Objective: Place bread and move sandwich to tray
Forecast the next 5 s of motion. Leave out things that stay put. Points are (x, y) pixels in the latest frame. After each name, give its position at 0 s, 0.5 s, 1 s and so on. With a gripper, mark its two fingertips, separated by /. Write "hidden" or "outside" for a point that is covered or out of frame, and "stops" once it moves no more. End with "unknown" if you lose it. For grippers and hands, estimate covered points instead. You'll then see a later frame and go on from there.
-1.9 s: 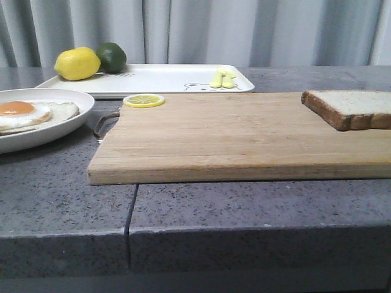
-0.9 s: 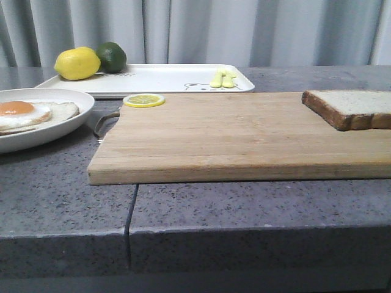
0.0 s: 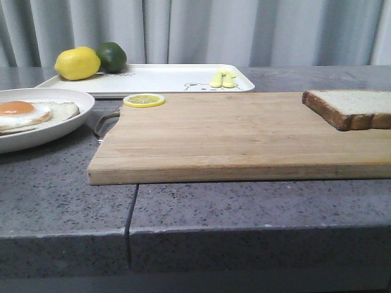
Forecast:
bread slice with brown crust: (357, 110) (355, 109) (353, 109) (338, 56) (305, 16) (193, 29) (81, 42) (20, 59) (10, 82) (13, 86) (21, 93)
robot's right gripper: outside outside outside outside outside outside outside/(172, 7) (98, 32)/(105, 42) (95, 58)/(102, 67) (94, 66)/(101, 74) (86, 69)/(112, 94)

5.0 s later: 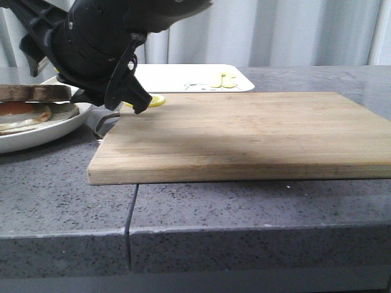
robot's right gripper: (86, 69)/(112, 94) outside/(145, 24) outside outside outside outside stops

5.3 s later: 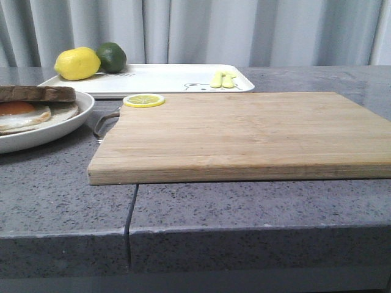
bread slice with brown crust: (23, 93) (23, 93) (23, 93) (17, 91) (10, 75) (29, 8) (84, 0) (125, 10) (151, 32) (154, 50) (156, 56)
white plate with egg on bread: (12, 120) (12, 120) (12, 120) (7, 118) (4, 101) (23, 38) (76, 15) (123, 32) (149, 51) (152, 67) (153, 72)
robot's left gripper: outside outside outside outside outside outside (29, 33)/(30, 32) (88, 48)/(89, 47) (114, 62)/(115, 61) (119, 81)/(120, 80) (121, 89)/(121, 89)

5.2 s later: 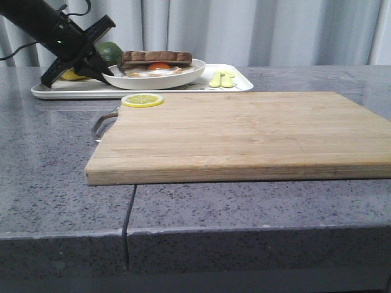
robot's left gripper: (120, 89)/(121, 89) (120, 89)/(122, 88) (115, 80)/(125, 71) (100, 41)/(113, 33) outside outside outside outside outside outside outside

